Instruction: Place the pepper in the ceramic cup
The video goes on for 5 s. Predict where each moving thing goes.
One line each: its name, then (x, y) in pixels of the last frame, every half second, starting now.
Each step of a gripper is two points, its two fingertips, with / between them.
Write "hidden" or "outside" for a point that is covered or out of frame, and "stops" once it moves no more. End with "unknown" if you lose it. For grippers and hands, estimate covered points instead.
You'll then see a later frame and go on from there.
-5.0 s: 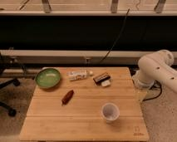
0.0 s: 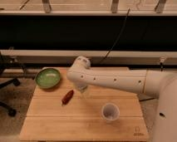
robot's right gripper: (86, 100)/(74, 86) (85, 100)/(72, 87) (84, 100)/(70, 88) (83, 99)/(69, 88) (83, 99)/(68, 89) (82, 99)/(66, 90) (81, 99)/(65, 92) (80, 99)/(64, 93) stops

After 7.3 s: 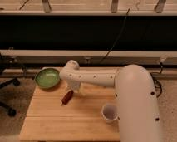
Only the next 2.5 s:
robot's right gripper: (83, 97)/(67, 93) (84, 96)/(68, 93) (84, 96)/(68, 93) (79, 99)/(63, 97) (74, 100)/(67, 99) (71, 97)/(70, 97)

